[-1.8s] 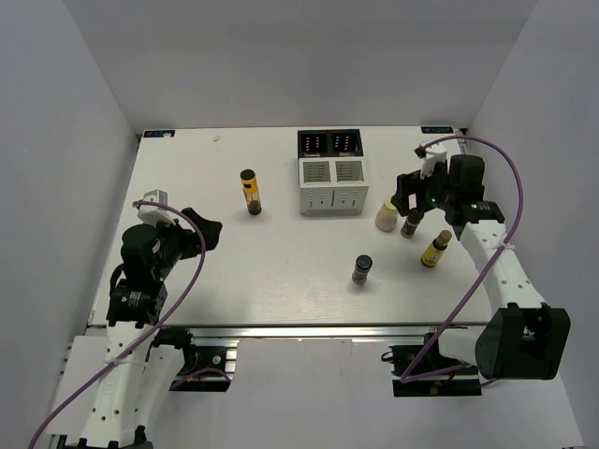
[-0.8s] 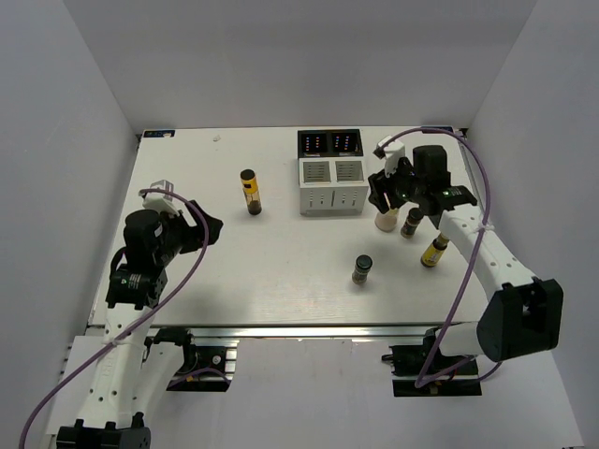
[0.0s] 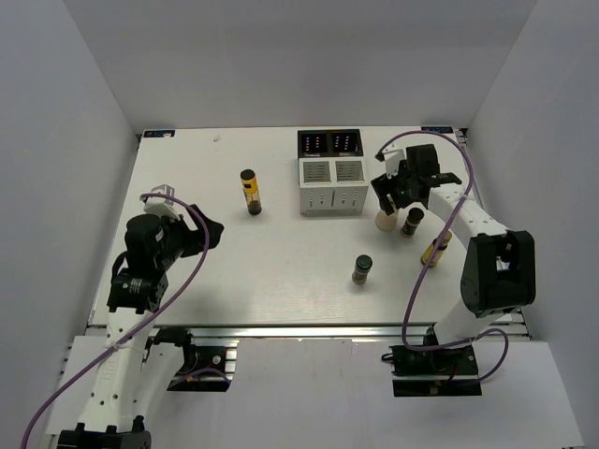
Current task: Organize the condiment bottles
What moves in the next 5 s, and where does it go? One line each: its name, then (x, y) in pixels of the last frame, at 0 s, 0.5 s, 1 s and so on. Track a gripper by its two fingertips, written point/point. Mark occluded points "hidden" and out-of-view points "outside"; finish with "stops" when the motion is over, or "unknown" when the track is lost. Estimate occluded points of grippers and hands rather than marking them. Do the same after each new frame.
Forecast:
cream bottle with yellow cap: (387, 214) (387, 214) (395, 163) (382, 148) (364, 144) (345, 140) stops
robot's left gripper: (195, 231)/(221, 225) (196, 232)/(222, 226) (198, 230)/(223, 224) (199, 229)/(224, 223) (199, 229)/(224, 223) (200, 231)/(225, 224) (200, 230)/(226, 224) (205, 217)/(230, 211) (229, 201)/(258, 200) (228, 191)/(258, 190) (235, 174)/(262, 174)
robot's right gripper: (382, 206)/(402, 194) (385, 209)/(398, 201) (392, 164)/(406, 155) (372, 117)/(386, 109) (344, 130)/(356, 121) (342, 136)/(353, 126) (340, 147)/(352, 137) (338, 144)/(352, 132) (357, 141)/(374, 125) (361, 185)/(376, 172) (362, 187)/(376, 173)

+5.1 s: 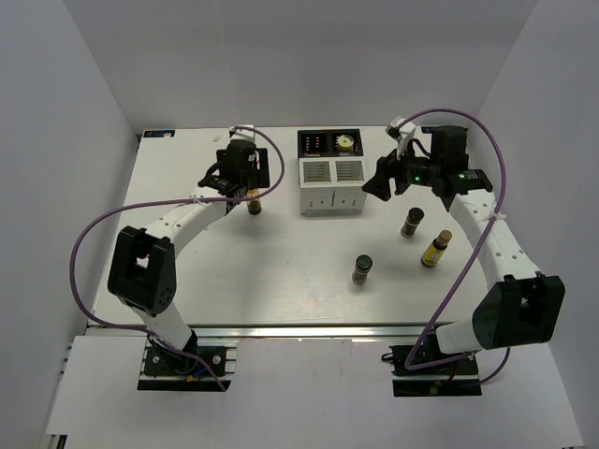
tall orange bottle with black cap: (251, 192) (251, 192) (257, 165) (280, 114) (306, 123) (310, 129) (313, 139) stops
robot's left gripper: (235, 175)/(261, 175) (239, 175)/(257, 174) (244, 160)/(259, 160) (268, 88)/(285, 87) (295, 103)/(310, 103) (299, 108)/(314, 109) (304, 130)/(318, 131) (300, 127)/(325, 131) (302, 106)/(330, 109) (256, 141)/(278, 143) (245, 233)/(269, 230)
robot's right gripper: (363, 186)/(377, 173) (366, 185)/(381, 172) (370, 184)/(381, 174) (375, 182)/(379, 179) (377, 185)/(381, 182) (378, 188)/(382, 185) (379, 189)/(383, 186) (375, 192)/(388, 183) (378, 191)/(393, 181) (405, 207)/(427, 199) (407, 223)/(427, 214)

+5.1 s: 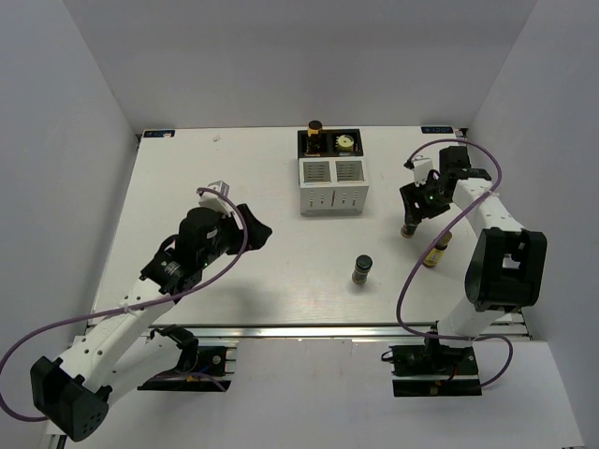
brown spice jar with black lid: (412, 223) (409, 197) (382, 153) (355, 157) (354, 169) stops
grey spice jar with dark lid: (361, 269) (361, 269) (361, 269) (361, 269) (361, 269) (361, 269) (361, 269) (361, 269) (361, 269) (362, 269) (357, 246)
robot's left gripper: (247, 232)/(270, 229) (255, 236)/(278, 233) (257, 237)/(279, 235) (255, 241)/(277, 237) (256, 241)/(278, 238) (256, 242)/(278, 238) stops
robot's right gripper: (407, 222)/(424, 214) (408, 203)/(419, 196) (360, 147)/(369, 137) (352, 159)/(361, 150) (352, 171)/(361, 161) (351, 172)/(360, 161) (351, 171)/(362, 158) (351, 200)/(355, 183) (364, 271)/(364, 243) (359, 277)/(361, 252) (357, 268)/(358, 254)

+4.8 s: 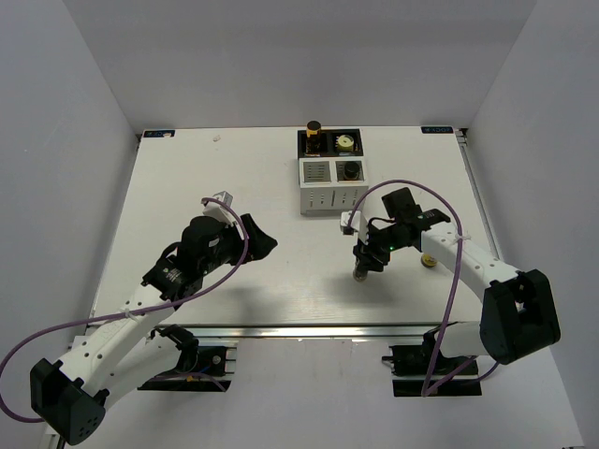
grey spice jar with dark lid: (362, 267) (347, 202) (342, 176) (348, 167) stops
robot's right gripper: (357, 268)/(358, 255) (342, 206)/(346, 191) (336, 168)/(344, 158) (344, 157)/(354, 149) (345, 160)/(354, 152) (337, 167)/(348, 155) (344, 161)/(350, 156) (428, 190)/(454, 179) (431, 250)/(453, 241) (429, 251)/(448, 243) (430, 250)/(442, 245)

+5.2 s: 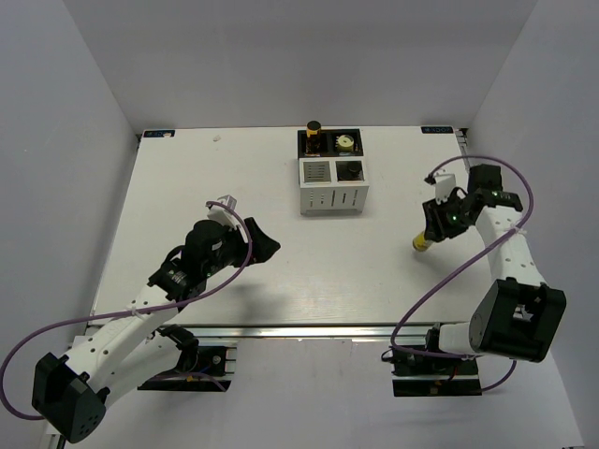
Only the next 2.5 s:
yellow-label bottle with tan cap: (429, 236) (346, 159) (333, 164) (322, 169) (318, 173) (318, 173)
robot's right gripper: (425, 236)/(437, 230) (346, 163)/(354, 153) (319, 167)/(326, 158) (319, 177)/(326, 167) (314, 180)/(326, 163) (315, 157)/(333, 137)

